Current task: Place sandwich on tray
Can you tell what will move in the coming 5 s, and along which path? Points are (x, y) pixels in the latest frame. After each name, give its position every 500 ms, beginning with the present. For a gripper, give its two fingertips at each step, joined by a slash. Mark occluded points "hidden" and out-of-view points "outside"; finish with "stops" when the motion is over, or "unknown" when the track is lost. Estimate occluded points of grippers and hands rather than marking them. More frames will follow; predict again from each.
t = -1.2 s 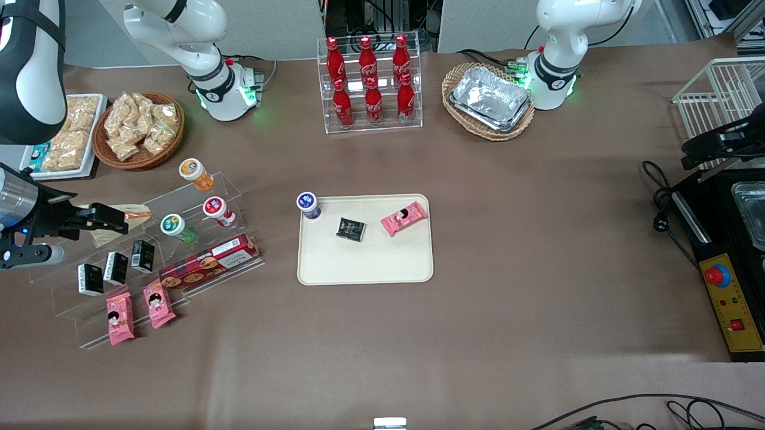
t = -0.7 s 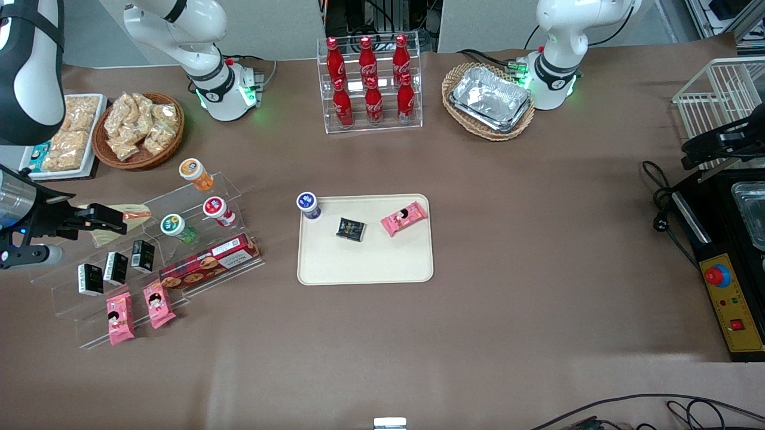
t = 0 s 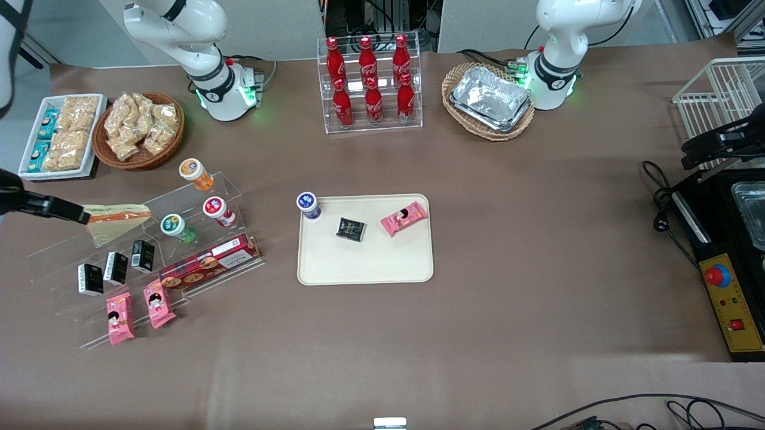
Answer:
wrapped triangular sandwich: (114, 221) (114, 221) (114, 221) (114, 221) (114, 221) (114, 221) (111, 222) (108, 225) (86, 228) (108, 235) (176, 240)
gripper: (45, 211)/(87, 219) (21, 180)/(47, 206) (47, 177)/(64, 210) (55, 194)/(66, 229) (72, 202)/(80, 235) (93, 206)/(101, 237) (99, 208)/(107, 235) (96, 220)/(101, 232) (65, 223)/(74, 234) (87, 235)/(100, 236) (167, 238)/(180, 231)

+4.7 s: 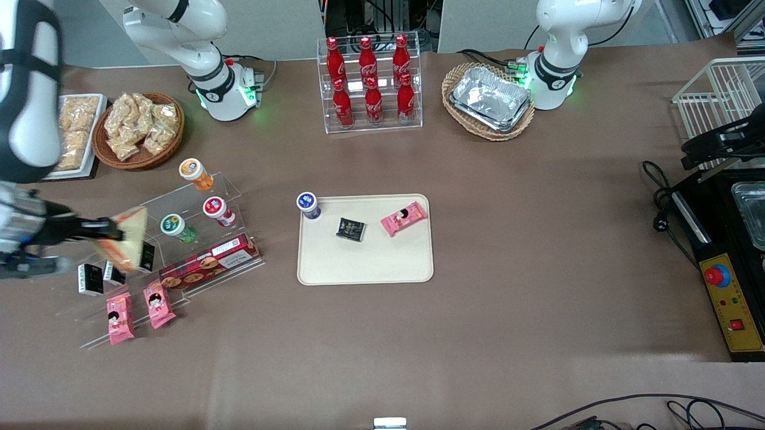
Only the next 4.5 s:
wrapped triangular sandwich: (122, 238) (204, 241) (277, 232) (318, 226) (337, 239) (350, 252) stops
gripper: (114, 238)/(127, 236) (189, 236)/(201, 227) (263, 230)/(271, 218) (319, 225)/(324, 212) (338, 241)/(340, 229) (350, 256)/(351, 245) (351, 259)/(352, 248) (351, 268)/(354, 249) (324, 279)/(339, 246) (231, 266)/(265, 237)

